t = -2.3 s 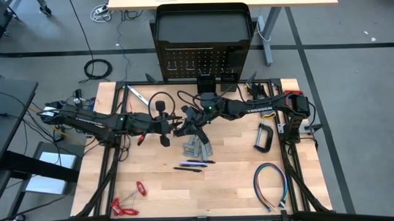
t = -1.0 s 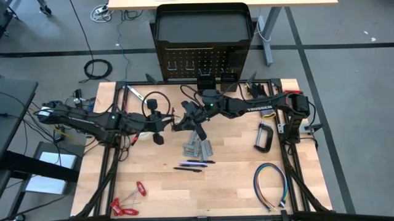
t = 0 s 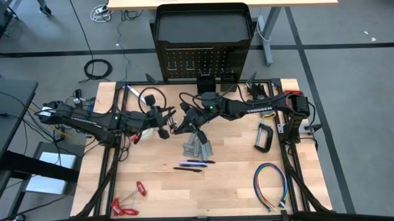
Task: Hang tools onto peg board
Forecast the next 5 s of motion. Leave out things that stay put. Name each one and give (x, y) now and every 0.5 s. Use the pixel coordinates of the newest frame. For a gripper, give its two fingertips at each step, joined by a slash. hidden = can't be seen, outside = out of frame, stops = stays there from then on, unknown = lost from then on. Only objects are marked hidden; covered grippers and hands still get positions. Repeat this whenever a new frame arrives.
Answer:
coiled black cable: (171, 121) (172, 120) (172, 114) (173, 108) (170, 106) (166, 95) (171, 85) (173, 78) (173, 75) stops
robot's left gripper: (174, 107)/(175, 110) (169, 102)/(170, 105) (168, 119)/(169, 123) (174, 117)/(176, 121) (175, 117)/(176, 118) (173, 101)/(173, 102) (177, 89)/(177, 90) (176, 80)/(176, 80) (175, 78)/(175, 79) (179, 76)/(179, 77) (176, 74)/(176, 74)
robot's right gripper: (175, 134)/(175, 134) (175, 136)/(175, 136) (174, 127)/(174, 127) (176, 121)/(176, 120) (176, 118)/(176, 117) (186, 118)/(184, 112) (187, 136)/(184, 130) (186, 134)/(184, 129) stops

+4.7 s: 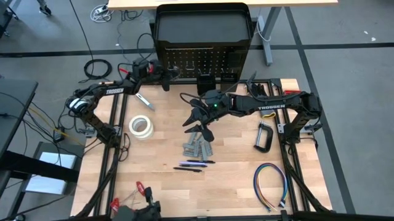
robot's left gripper: (177, 73)/(177, 74) (176, 74)/(177, 74) (175, 73)/(175, 73) (173, 70)/(173, 71) (173, 72)/(173, 72) (172, 71)/(173, 72) (172, 71)/(174, 72) (172, 68)/(173, 70) (173, 73)/(175, 75) (170, 94)/(172, 98) (170, 124)/(170, 128)
robot's right gripper: (185, 133)/(183, 127) (185, 133)/(183, 127) (185, 133)/(183, 127) (185, 133)/(183, 127) (185, 133)/(183, 127) (185, 133)/(183, 127) (186, 133)/(184, 127) (186, 130)/(184, 124) (187, 120)/(187, 114) (191, 124)/(192, 118) (186, 141)/(187, 135)

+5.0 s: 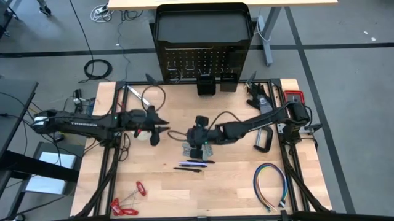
coiled black cable: (124, 148) (124, 148) (124, 148) (124, 148) (124, 148) (124, 148) (124, 148) (124, 148) hidden (131, 162) hidden
robot's left gripper: (170, 124)/(170, 128) (171, 121)/(172, 125) (172, 121)/(173, 126) (172, 123)/(174, 129) (171, 124)/(173, 130) (144, 143)/(146, 148) (123, 152)/(126, 157) (120, 156)/(123, 162) (122, 160)/(125, 165) (138, 162)/(139, 166) (152, 158)/(152, 162)
robot's right gripper: (186, 141)/(187, 135) (199, 142)/(200, 136) (196, 135)/(197, 129) (206, 123)/(209, 118) (214, 122)/(217, 118) (202, 127)/(206, 123) (202, 128)/(205, 124) stops

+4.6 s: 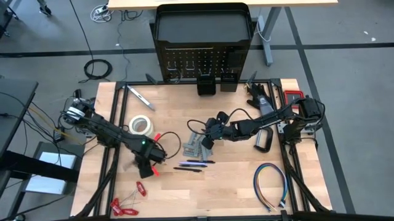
coiled black cable: (131, 162) hidden hidden hidden hidden hidden hidden (152, 163) (177, 157) (179, 155) (179, 154)
robot's left gripper: (143, 162)/(144, 166) (151, 158)/(151, 162) (131, 158)/(131, 162) (128, 160)/(127, 164) (133, 162)/(131, 166) (132, 166)/(130, 170) (141, 164)/(141, 165) (168, 155)/(168, 155) (179, 156)/(179, 157) (181, 157)/(181, 157) (183, 154)/(182, 154)
robot's right gripper: (202, 130)/(205, 126) (202, 130)/(205, 126) (202, 130)/(205, 126) (202, 131)/(205, 126) (202, 131)/(205, 126) (202, 131)/(205, 126) (194, 132)/(196, 127) (187, 145)/(187, 138) (187, 151)/(184, 144) (186, 158)/(182, 152) (184, 156)/(182, 154)

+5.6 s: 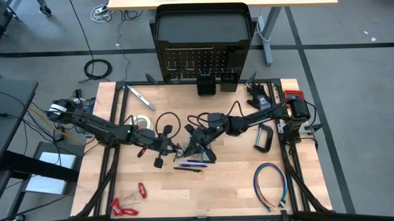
coiled black cable: (179, 152) (179, 148) (179, 146) (180, 145) (181, 143) (181, 142) (183, 142) (185, 143) stops
robot's left gripper: (181, 150)/(181, 152) (176, 142)/(175, 145) (182, 141)/(182, 144) (181, 131)/(182, 133) (174, 130)/(174, 133) (179, 131)/(179, 132) (185, 134)/(185, 134) (187, 141)/(187, 141) (181, 140)/(181, 140) (178, 139)/(178, 143) (183, 141)/(182, 147)

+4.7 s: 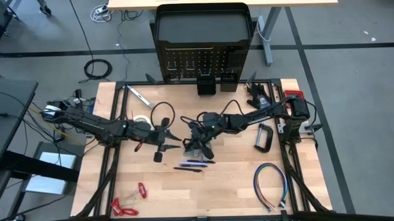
coiled black cable: (187, 144) (187, 144) (183, 144) (185, 152) (187, 155) (189, 156) (191, 156) (195, 157) stops
robot's left gripper: (181, 141)/(180, 147) (183, 144)/(182, 149) (180, 155)/(180, 155) (181, 160)/(181, 160) (184, 161)/(184, 161) (185, 161)/(185, 161) (185, 162)/(185, 162) (189, 164)/(189, 165) stops
robot's right gripper: (185, 151)/(185, 150) (184, 151)/(183, 151) (187, 152)/(185, 148) (185, 153)/(182, 148) (186, 153)/(183, 149) (190, 157)/(187, 154) (189, 155)/(186, 152) (195, 160)/(192, 157) (195, 158)/(192, 156) (194, 157)/(191, 154) (192, 156)/(189, 153)

